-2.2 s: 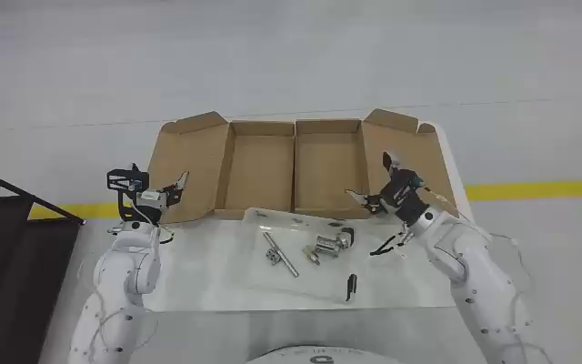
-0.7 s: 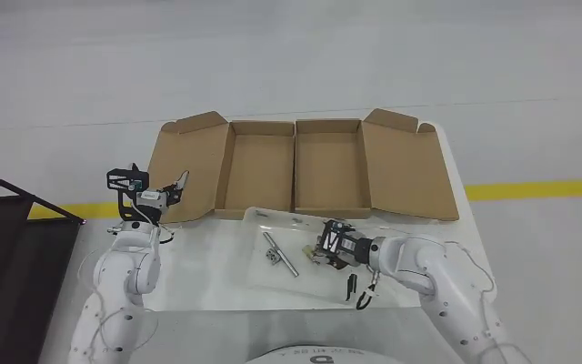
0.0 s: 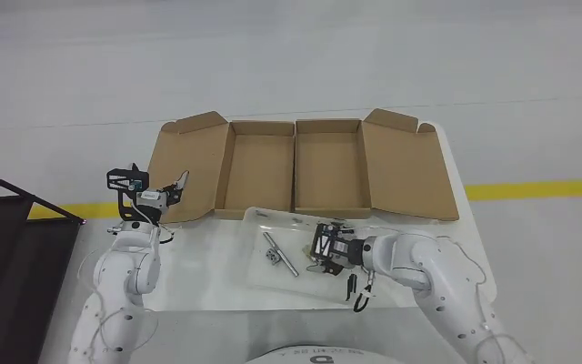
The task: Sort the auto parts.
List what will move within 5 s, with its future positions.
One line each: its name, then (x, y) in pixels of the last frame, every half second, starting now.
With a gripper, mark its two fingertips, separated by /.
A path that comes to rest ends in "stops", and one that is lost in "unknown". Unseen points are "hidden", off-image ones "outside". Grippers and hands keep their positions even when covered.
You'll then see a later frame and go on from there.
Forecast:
thick silver cylinder: hidden hidden hidden (311, 255) (312, 256) (314, 257) (314, 257) (312, 255) (310, 246) (308, 234) (306, 221)
brass fitting: (311, 255) (311, 253) (311, 251) (300, 260) stops
right gripper: (306, 268)/(321, 236) (307, 263)/(320, 236) (307, 258)/(318, 237) (308, 263)/(319, 243) (306, 267)/(318, 244) (306, 271)/(319, 246) (307, 271)/(318, 248) (305, 265)/(314, 247) (306, 256)/(313, 237) (309, 244)/(314, 225) (311, 231)/(316, 212)

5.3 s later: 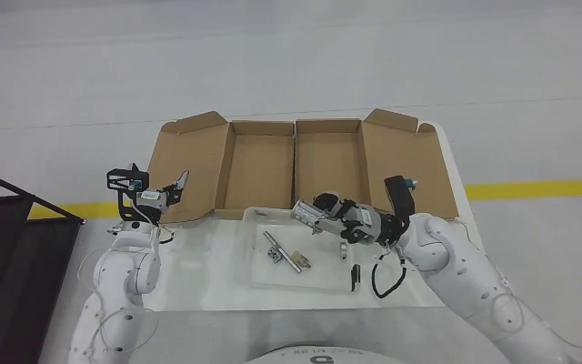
thick silver cylinder: (306, 214) (306, 214) (306, 214) (335, 175) (361, 140) (341, 153) (341, 156) (336, 168) (331, 173) stops
right gripper: (313, 223)/(317, 205) (313, 223)/(317, 205) (313, 223)/(317, 205) (341, 182)/(348, 167) (366, 145)/(375, 134) (336, 153)/(349, 145) (336, 154)/(350, 147) (330, 152)/(351, 141) (333, 182)/(342, 157) (336, 204)/(335, 170) (336, 204)/(335, 170)

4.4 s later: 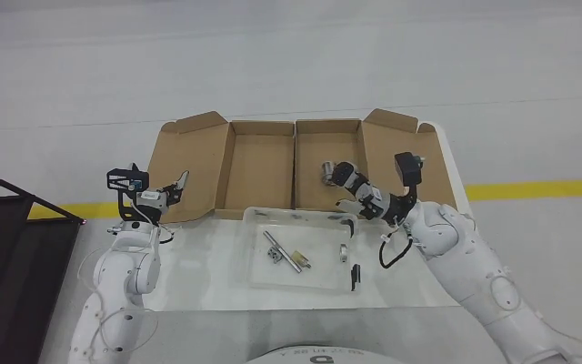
left gripper: (134, 164)/(187, 171) (134, 164)/(187, 171) (154, 179)/(210, 196) (166, 177)/(220, 201) (230, 220)/(258, 246) (269, 243)/(281, 270) (271, 244)/(281, 268) (274, 246)/(283, 268) (275, 246)/(284, 267) (276, 246)/(283, 264) (277, 245)/(283, 262)

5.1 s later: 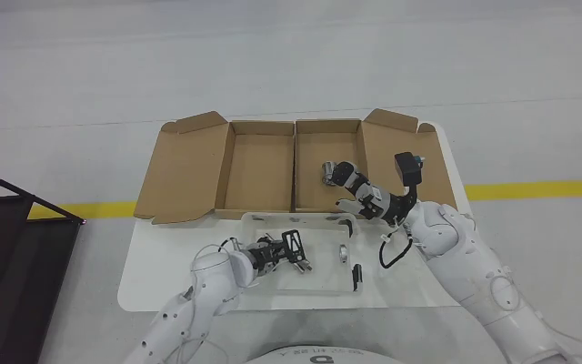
small metal bracket: hidden hidden hidden hidden hidden hidden hidden (271, 247) (260, 223) (232, 199) (204, 176)
brass fitting: (303, 261) (303, 261) (303, 261) (303, 261) (304, 260) (313, 251) (325, 239) (330, 236) stops
left gripper: (277, 245)/(283, 261) (277, 246)/(282, 262) (277, 248)/(281, 262) (277, 248)/(280, 261) (277, 248)/(280, 258) (277, 248)/(280, 256) (276, 249)/(279, 257) (274, 242)/(277, 252) (264, 218)/(266, 227) (235, 193)/(233, 199) (207, 168)/(200, 172)

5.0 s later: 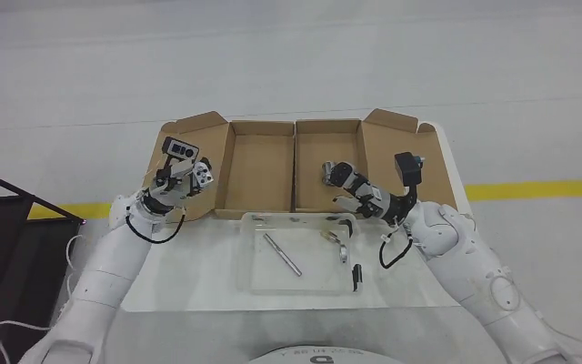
small metal bracket: (204, 176) (213, 158) (210, 160) (227, 153) (245, 160) (262, 167) (277, 177) stops
left gripper: (207, 168)/(200, 172) (211, 153)/(215, 156) (206, 154)/(211, 157) (225, 147)/(228, 152) (241, 155)/(246, 158) (258, 163)/(264, 163) (259, 157)/(277, 164) (248, 149)/(277, 167) (248, 173)/(272, 197) (266, 217)/(286, 238) (278, 224)/(297, 241)

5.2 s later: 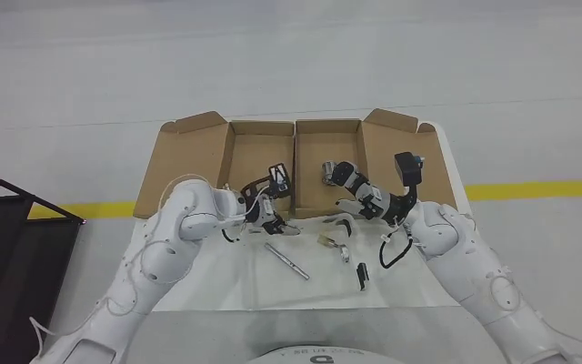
long metal rod: (286, 261) (286, 258) (285, 248) (285, 249) (285, 249) (285, 249) (286, 248) (286, 243) (286, 240) (288, 237) (294, 231)
left gripper: (281, 217)/(301, 231) (281, 209)/(298, 225) (282, 208)/(300, 222) (274, 228)/(291, 245) (277, 232)/(290, 248) (279, 237)/(289, 251) (283, 242)/(288, 250) (282, 239)/(285, 245) (282, 236)/(284, 242) (284, 234)/(286, 240) (288, 228)/(288, 236)

